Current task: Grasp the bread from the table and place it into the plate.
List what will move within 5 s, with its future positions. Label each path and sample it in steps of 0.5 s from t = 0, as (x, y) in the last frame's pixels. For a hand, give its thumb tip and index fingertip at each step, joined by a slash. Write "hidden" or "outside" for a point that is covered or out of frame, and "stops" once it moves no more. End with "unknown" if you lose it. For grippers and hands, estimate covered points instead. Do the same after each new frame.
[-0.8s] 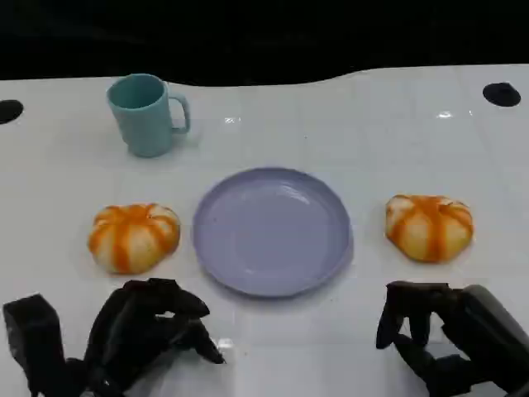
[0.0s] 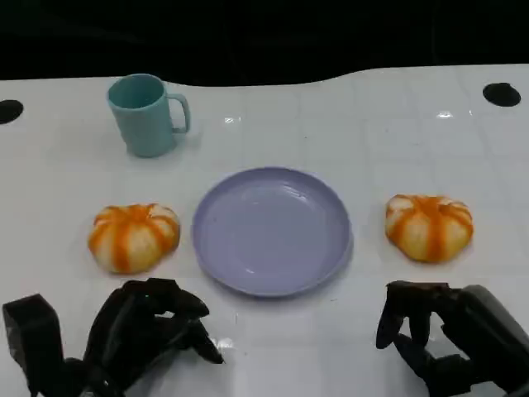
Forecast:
orange-striped round bread: (430, 227) (430, 227) (430, 227) (430, 227) (430, 227) (430, 227) (429, 227) (425, 222) (412, 207) (398, 192) (359, 187)
right robot hand: (394, 337)/(380, 347) (396, 328)/(375, 324) (406, 315)/(379, 285) (423, 300)/(390, 235) (434, 283)/(398, 192) (427, 265)/(393, 182) (428, 264)/(397, 189) (426, 261)/(399, 195) (411, 246)/(388, 187) (396, 231)/(377, 179) (362, 225)/(338, 179)

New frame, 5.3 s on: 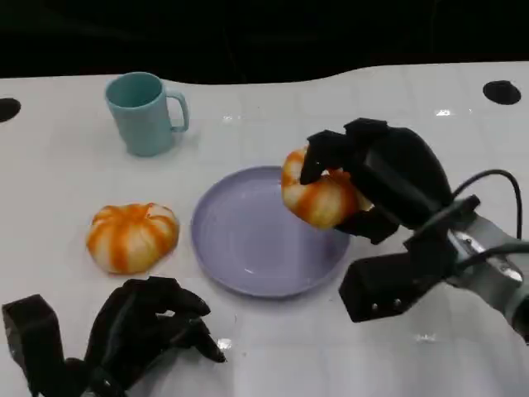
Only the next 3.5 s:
orange-striped round bread: (325, 188) (292, 215) (268, 228) (272, 247) (274, 251) stops
right robot hand: (335, 226)/(303, 181) (303, 252)/(265, 208) (292, 242)/(252, 186) (293, 243)/(253, 173) (325, 256)/(292, 209) (363, 273)/(340, 257) (395, 293)/(381, 302) (404, 328)/(391, 337)

